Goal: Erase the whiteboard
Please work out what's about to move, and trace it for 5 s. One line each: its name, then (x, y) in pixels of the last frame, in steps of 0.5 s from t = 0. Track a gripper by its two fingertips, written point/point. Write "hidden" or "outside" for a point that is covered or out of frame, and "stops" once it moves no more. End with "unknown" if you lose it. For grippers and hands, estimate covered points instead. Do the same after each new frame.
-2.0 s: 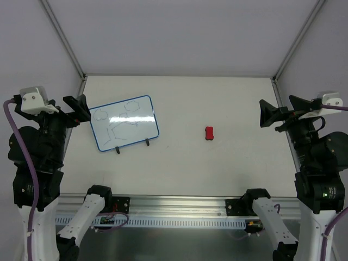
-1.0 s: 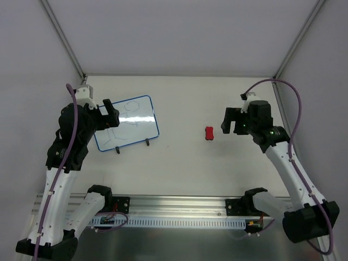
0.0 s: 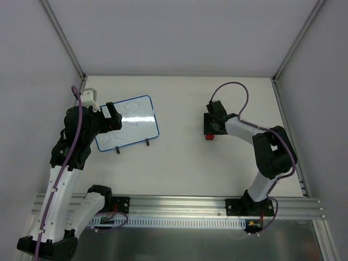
blue-framed whiteboard: (124, 123) (124, 123) (124, 123) (124, 123) (124, 123) (124, 123) (124, 123) (124, 123) (124, 123) (126, 125) (131, 127)
red eraser: (209, 133) (209, 133) (210, 133) (210, 133) (210, 134) (199, 134) (187, 140) (183, 146) (182, 147) (182, 148) (173, 144)
robot's left gripper: (98, 117)/(120, 114) (98, 117)/(120, 114) (98, 117)/(120, 114) (98, 117)/(120, 114) (98, 117)/(120, 114) (93, 109)/(112, 105) (98, 89)/(113, 94) (108, 94)/(120, 98) (111, 98)/(121, 101) (115, 104)/(119, 104) (118, 110)/(120, 111)
robot's right gripper: (206, 131)/(215, 131) (206, 130)/(213, 130) (207, 130)/(213, 130) (207, 130)/(214, 130) (208, 131)/(213, 131) (197, 131)/(201, 129) (184, 136)/(188, 133) (180, 145)/(183, 141) (180, 145)/(183, 142) (180, 146)/(183, 142) (176, 145)/(180, 141)

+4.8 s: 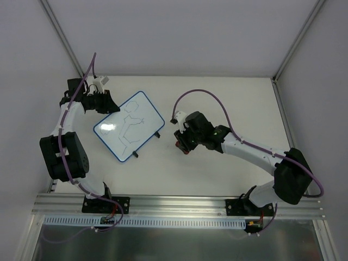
red eraser: (182, 148) (159, 139) (139, 141) (130, 143) (126, 147) (123, 150) (128, 151) (136, 148) (138, 144) (135, 149) (132, 157)
robot's left gripper: (117, 108)/(119, 108) (120, 111)/(121, 111) (120, 113)/(121, 113) (118, 115)/(120, 115) (118, 115)/(119, 115) (117, 116)/(119, 116) (118, 115)/(119, 116) (117, 115)/(119, 116) stops
robot's right gripper: (180, 146)/(183, 142) (157, 137)/(160, 133) (130, 140)/(134, 137) (134, 138)/(138, 137) (146, 138)/(151, 137) (123, 147)/(128, 145) (128, 152)/(133, 150) (137, 143)/(141, 143) (137, 141)/(141, 140) (130, 155)/(135, 153) (130, 155)/(135, 154)

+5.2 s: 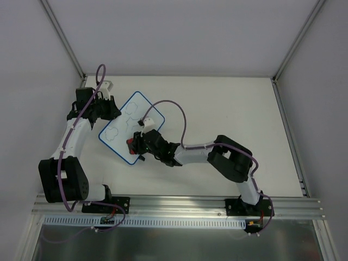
red eraser: (132, 146) (149, 121) (136, 122) (122, 134) (137, 131) (118, 136) (111, 153) (125, 147) (120, 136) (118, 136) (122, 135)
robot's right gripper: (130, 144)/(135, 142) (147, 119)/(151, 120) (134, 121)/(139, 120) (120, 134)/(124, 132) (135, 130)/(139, 129) (116, 135)/(120, 132) (108, 154)/(112, 151) (124, 145)/(128, 143) (119, 135)/(123, 132) (115, 136)/(118, 132) (110, 142)/(113, 137)

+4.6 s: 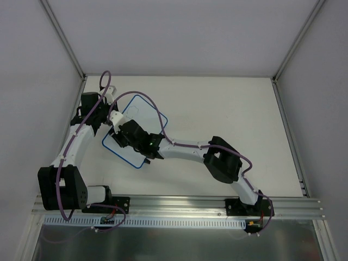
blue-framed whiteboard: (135, 132) (136, 132) (137, 132) (140, 132) (140, 134) (140, 135) (141, 135) (143, 136) stops
red eraser: (117, 138) (123, 134) (132, 129) (152, 118) (139, 123) (133, 126) (136, 120) (138, 117) (133, 121) (132, 127) (134, 125)
robot's left gripper: (120, 118)/(122, 118) (121, 118)/(122, 118) (122, 117)/(124, 117) (124, 118)/(126, 119) (123, 124)/(125, 125) (123, 125)/(125, 125) (125, 126)/(126, 127) (126, 128)/(127, 129) stops
robot's right gripper: (114, 137)/(117, 133) (110, 142)/(113, 137) (133, 126)/(137, 123) (150, 118)/(154, 116) (134, 125)/(138, 122) (129, 129)/(133, 126) (135, 117)/(139, 115) (137, 116)/(141, 114) (128, 120)/(132, 117) (130, 130)/(133, 127) (128, 121)/(131, 118)

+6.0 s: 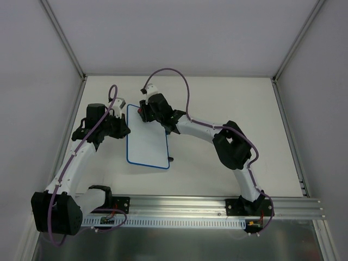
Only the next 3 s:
red eraser: (142, 115) hidden hidden (219, 145) stops
robot's left gripper: (128, 130)/(130, 131) (133, 131)/(135, 131) (136, 128)/(137, 128) (139, 118)/(142, 119) (134, 116)/(148, 122) (118, 103)/(137, 107) (75, 108)/(102, 108)
robot's right gripper: (141, 114)/(145, 112) (156, 130)/(160, 128) (207, 130)/(212, 130) (218, 139)/(223, 140) (216, 140)/(225, 142) (216, 131)/(235, 134) (255, 100)/(282, 103)

